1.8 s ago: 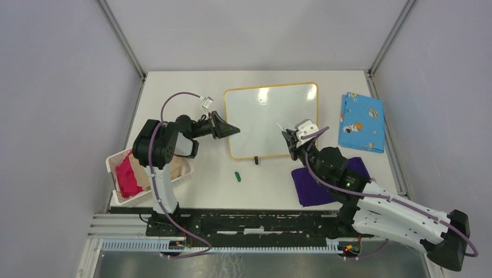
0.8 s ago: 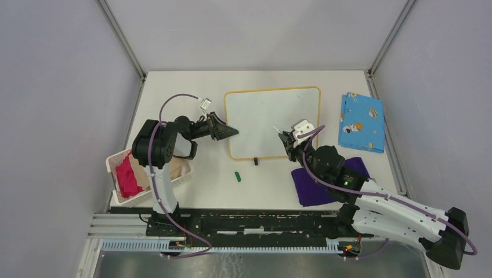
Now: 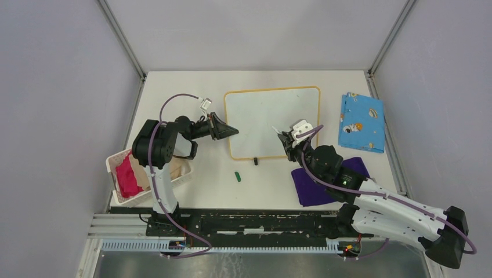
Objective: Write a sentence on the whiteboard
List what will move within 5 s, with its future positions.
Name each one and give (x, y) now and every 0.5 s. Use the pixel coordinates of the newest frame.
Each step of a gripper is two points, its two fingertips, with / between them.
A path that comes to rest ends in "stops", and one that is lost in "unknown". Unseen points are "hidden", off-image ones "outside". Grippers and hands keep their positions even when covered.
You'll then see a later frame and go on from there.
white marker pen: (280, 134) (266, 127) (254, 121) (250, 116) (247, 113) (247, 113) (247, 113) (250, 115) (252, 115) stops
robot's right gripper: (279, 134)/(281, 132) (266, 125)/(268, 124) (253, 118)/(254, 117) (251, 114)/(253, 113) (247, 112)/(249, 111) (248, 112)/(249, 111) (249, 112)/(250, 111) (251, 115)/(253, 114) stops

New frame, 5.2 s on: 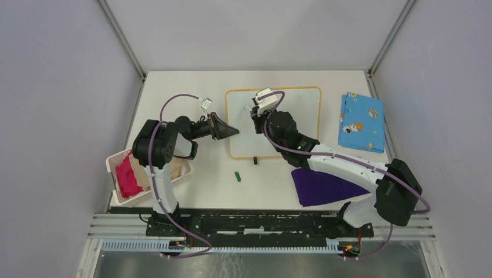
white marker pen: (253, 112) (253, 112) (252, 111) (251, 116) (246, 120) (252, 117) (256, 113) (256, 111) (257, 112) (259, 113) (261, 111)
robot's right gripper: (253, 111)/(255, 110) (254, 111)/(256, 110) (253, 111)/(255, 110) (253, 118)/(255, 117) (248, 123)/(249, 122) (248, 118)/(250, 117) (258, 109)/(260, 109) (256, 111)/(258, 111) (256, 112)/(258, 111) (261, 114)/(263, 113) (262, 110)/(264, 109)

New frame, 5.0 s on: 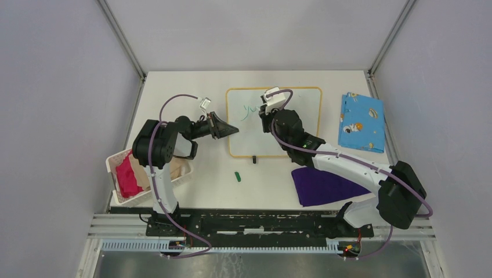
white marker pen: (261, 111) (259, 110) (259, 110) (261, 112) (262, 112) (263, 111) (264, 113) (267, 117) (272, 116) (274, 112) (272, 109)
robot's right gripper: (262, 110)/(264, 110) (258, 109)/(260, 108) (257, 111)/(259, 110) (261, 110)/(263, 109) (265, 107)/(267, 107) (264, 108)/(266, 108) (265, 111)/(266, 110) (268, 116)/(270, 115) (272, 114)/(274, 114) (273, 110)/(275, 110) (271, 107)/(273, 107)

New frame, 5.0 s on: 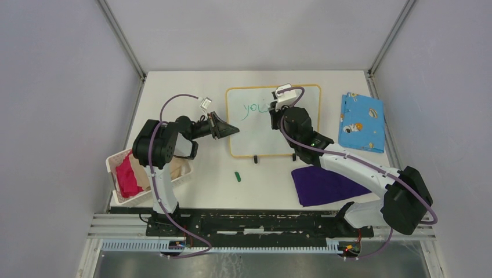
white marker pen: (272, 109) (274, 110) (281, 112) (287, 115) stops
robot's right gripper: (271, 107)/(273, 107) (273, 107)/(275, 107) (287, 112)/(289, 111) stops

